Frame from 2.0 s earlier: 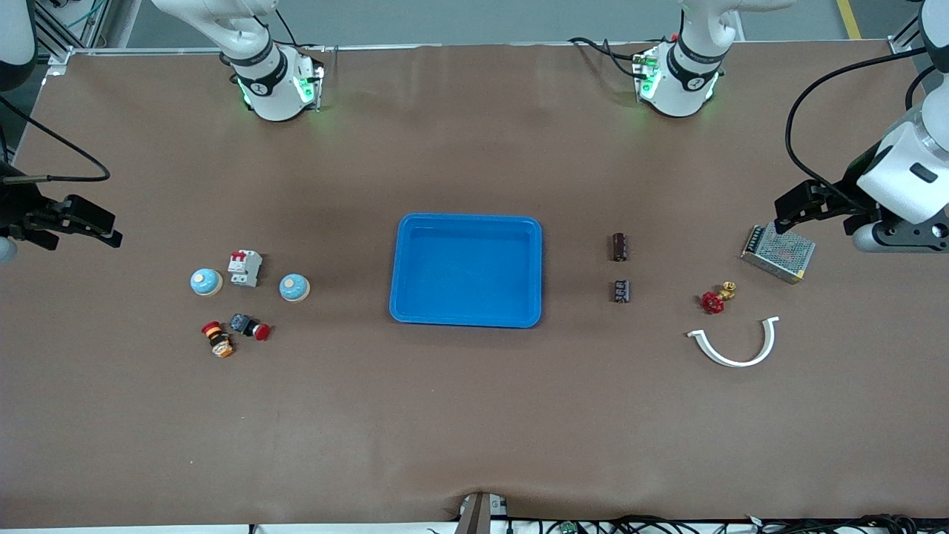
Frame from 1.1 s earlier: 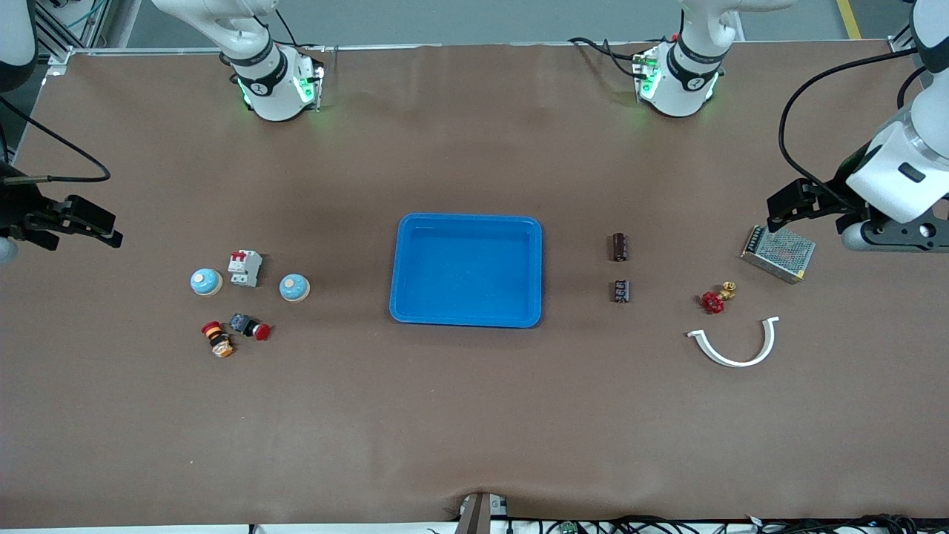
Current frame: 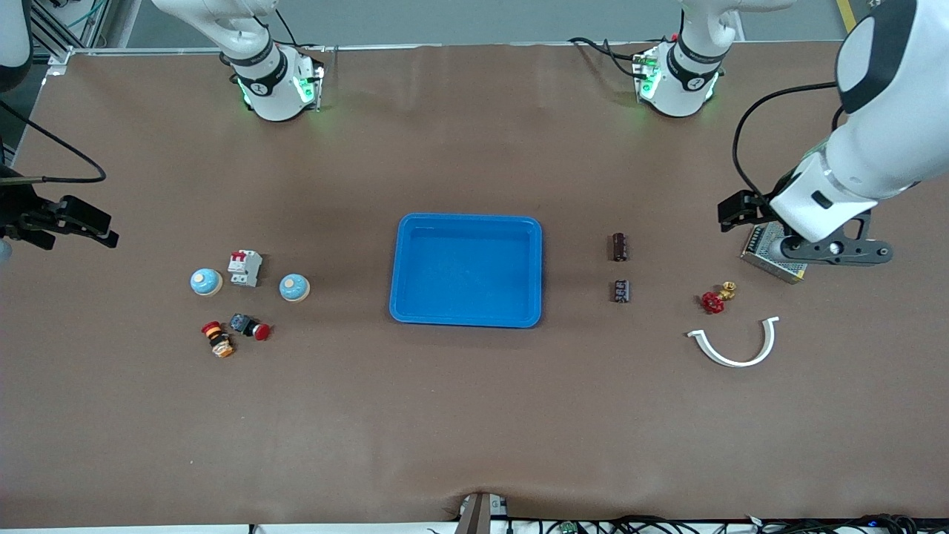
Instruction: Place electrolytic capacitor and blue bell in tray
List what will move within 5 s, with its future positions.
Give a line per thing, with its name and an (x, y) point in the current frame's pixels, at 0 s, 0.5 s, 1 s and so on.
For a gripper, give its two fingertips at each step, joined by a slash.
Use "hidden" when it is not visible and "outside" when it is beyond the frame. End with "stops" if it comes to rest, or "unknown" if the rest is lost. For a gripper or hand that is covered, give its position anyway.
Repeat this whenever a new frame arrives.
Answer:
robot's left gripper: (724, 228)/(781, 231) (702, 233)/(755, 236) (672, 235)/(719, 238) (642, 239)/(687, 241) (618, 238)/(659, 239) (603, 240)/(643, 239) (596, 248)/(634, 247) (601, 252)/(638, 252) (601, 252)/(638, 253) (600, 251)/(634, 250) (609, 252)/(621, 251)
robot's right gripper: (55, 244)/(113, 242) (51, 238)/(110, 237) (65, 244)/(120, 242) (104, 266)/(150, 255) (124, 279)/(166, 266) (149, 286)/(188, 273) (159, 281)/(197, 268) (177, 277)/(213, 264) (184, 286)/(220, 273) stops

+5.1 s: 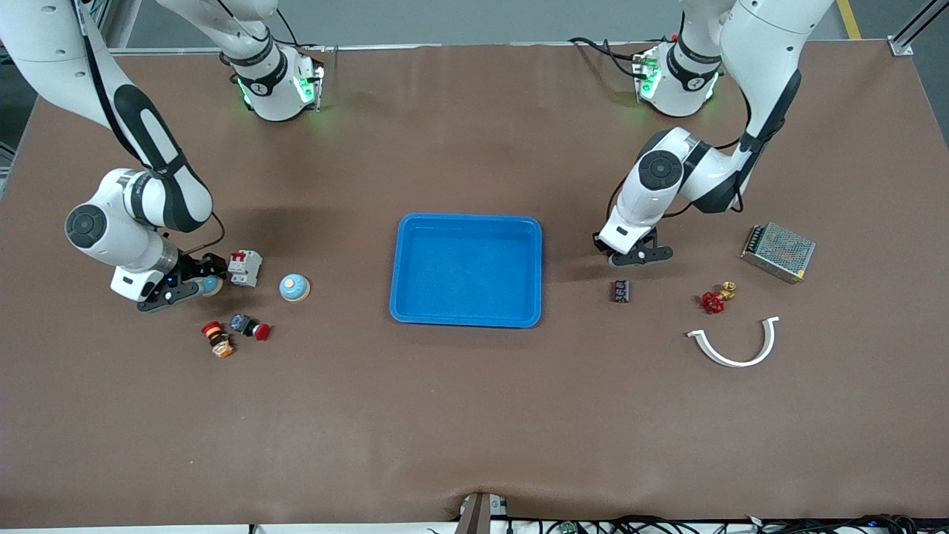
blue bell: (206, 282) (206, 282) (223, 277) (239, 272) (268, 266) (350, 252) (395, 248) (418, 247) (426, 246) stops
dark brown electrolytic capacitor: (620, 246) (615, 252) (599, 257) (583, 263) (566, 268) (546, 271) (520, 264) (509, 267) (501, 268) stops
robot's left gripper: (609, 253)/(621, 251) (611, 259)/(623, 255) (601, 266)/(611, 259) (579, 268)/(586, 257) (556, 278)/(559, 265) (535, 278)/(534, 265) (509, 268)/(508, 255) (503, 272)/(502, 259) (496, 274)/(495, 262) stops
robot's right gripper: (186, 289)/(222, 276) (193, 289)/(218, 280) (191, 291)/(216, 282) (180, 278)/(207, 271) (258, 259)/(286, 260) (343, 245)/(370, 251) (386, 244)/(411, 251) (407, 241)/(431, 248) (416, 241)/(439, 248) (419, 238)/(443, 244) (415, 237)/(448, 246)

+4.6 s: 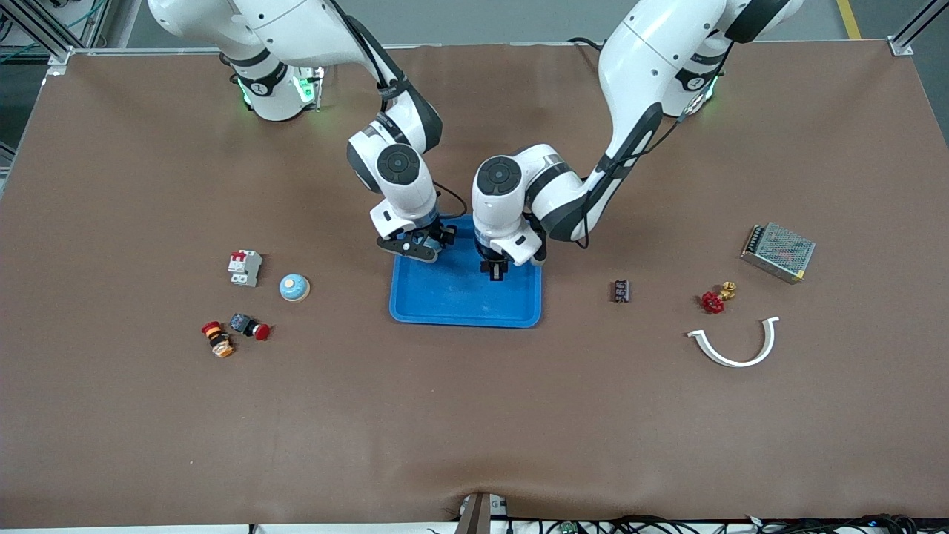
robot's left gripper: (494, 275)/(494, 263) (492, 272)/(492, 260) (489, 267)/(489, 256) (490, 268)/(491, 257) (492, 272)/(492, 255) (489, 282)/(491, 248) (509, 289)/(519, 253) (544, 293)/(565, 258) (574, 297)/(608, 271) (591, 304)/(633, 290) (606, 302)/(647, 297)
robot's right gripper: (419, 238)/(443, 244) (414, 238)/(449, 247) (374, 235)/(414, 242) (310, 253)/(354, 255) (259, 276)/(302, 274) (258, 286)/(299, 284) (257, 293)/(296, 292) (260, 293)/(300, 292) (267, 289)/(305, 287) stops

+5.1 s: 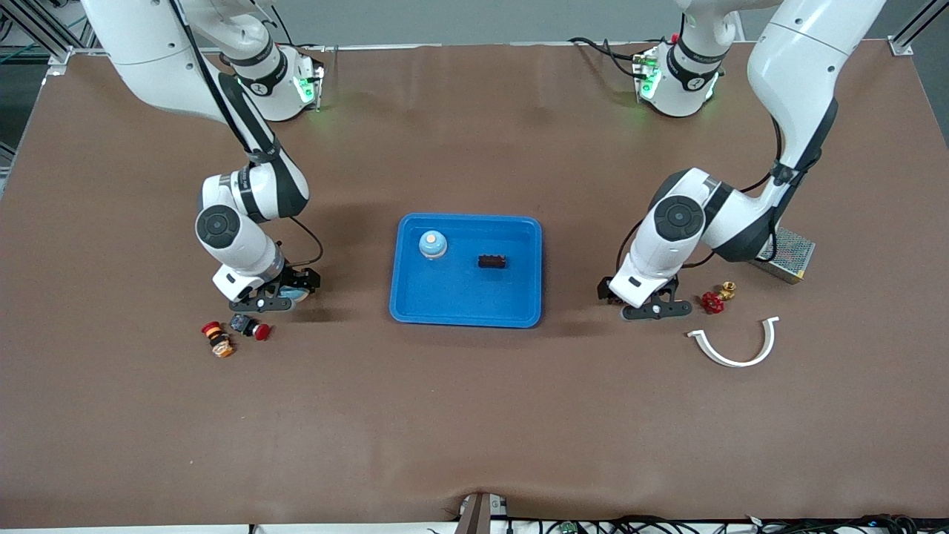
blue bell: (294, 288) (294, 288) (294, 288) (313, 289) (359, 283) (389, 280) (417, 277) (423, 279) stops
short black electrolytic capacitor: (621, 291) (621, 291) (621, 291) (621, 291) (621, 291) (621, 291) (621, 291) (613, 295) (602, 298) (591, 301) (579, 304)
robot's left gripper: (610, 301)/(650, 297) (603, 293)/(642, 292) (610, 289)/(649, 291) (606, 287)/(644, 290) (605, 288)/(641, 291) (615, 291)/(628, 292) (616, 293)/(629, 292) (604, 299)/(615, 292) (589, 302)/(597, 291) (578, 304)/(584, 291) (570, 311)/(572, 297)
robot's right gripper: (274, 290)/(311, 289) (280, 291)/(307, 291) (281, 292)/(307, 291) (300, 289)/(327, 291) (351, 278)/(376, 284) (399, 263)/(424, 272) (407, 272)/(432, 280) (411, 275)/(435, 283) (415, 274)/(439, 282) (408, 272)/(443, 284) (356, 234)/(400, 244)

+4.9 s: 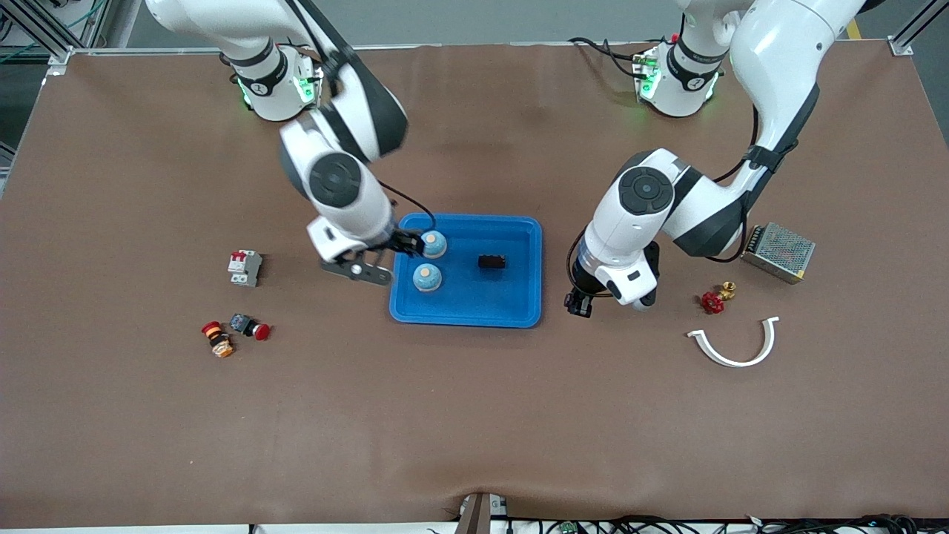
short black electrolytic capacitor: (581, 304) (562, 302) (542, 300) (523, 298) (502, 297) (492, 297) (488, 296) stops
robot's left gripper: (573, 311)/(575, 297) (547, 307)/(547, 292) (536, 304)/(534, 290) (517, 301)/(515, 288) (497, 303)/(495, 290) (492, 303)/(491, 290) (484, 300)/(483, 287) (482, 298)/(482, 286) (483, 301)/(484, 285) (485, 313)/(488, 277) (491, 313)/(495, 275)
robot's right gripper: (369, 241)/(411, 252) (274, 204)/(325, 207) (154, 206)/(207, 205) (100, 226)/(153, 227) (49, 230)/(108, 234) (45, 230)/(103, 235) (44, 227)/(97, 233) (48, 219)/(101, 224) (54, 221)/(108, 225) (36, 220)/(91, 223) (35, 218)/(89, 226)

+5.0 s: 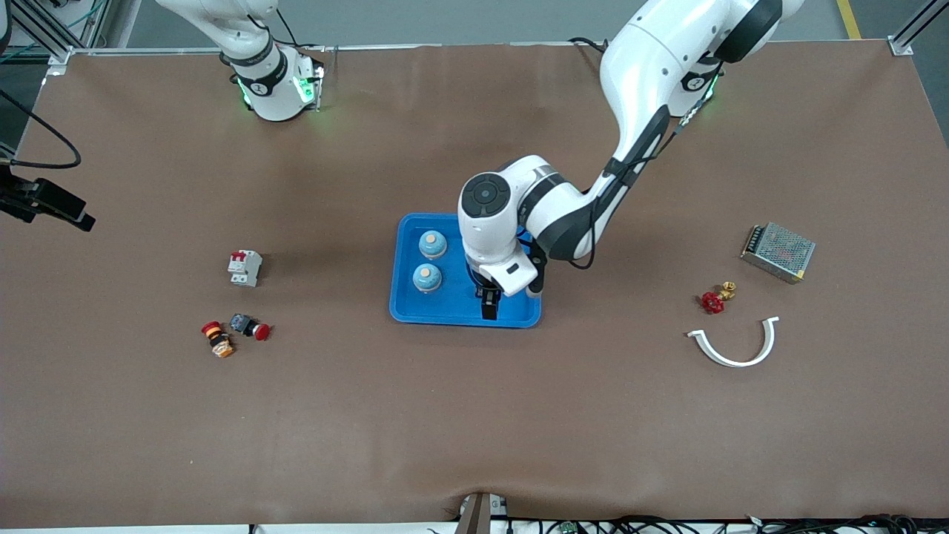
robot's left gripper: (491, 313)/(495, 275) (540, 330)/(553, 289) (610, 353)/(627, 310) (678, 354)/(700, 311) (736, 339)/(765, 297) (766, 300)/(807, 266) (762, 269)/(819, 259) (778, 258)/(839, 253) (796, 228)/(860, 224) (801, 204)/(863, 200) (811, 196)/(874, 192)
robot's right gripper: (35, 218)/(89, 226) (27, 219)/(83, 224) (27, 220)/(84, 223) (53, 215)/(110, 216) stops

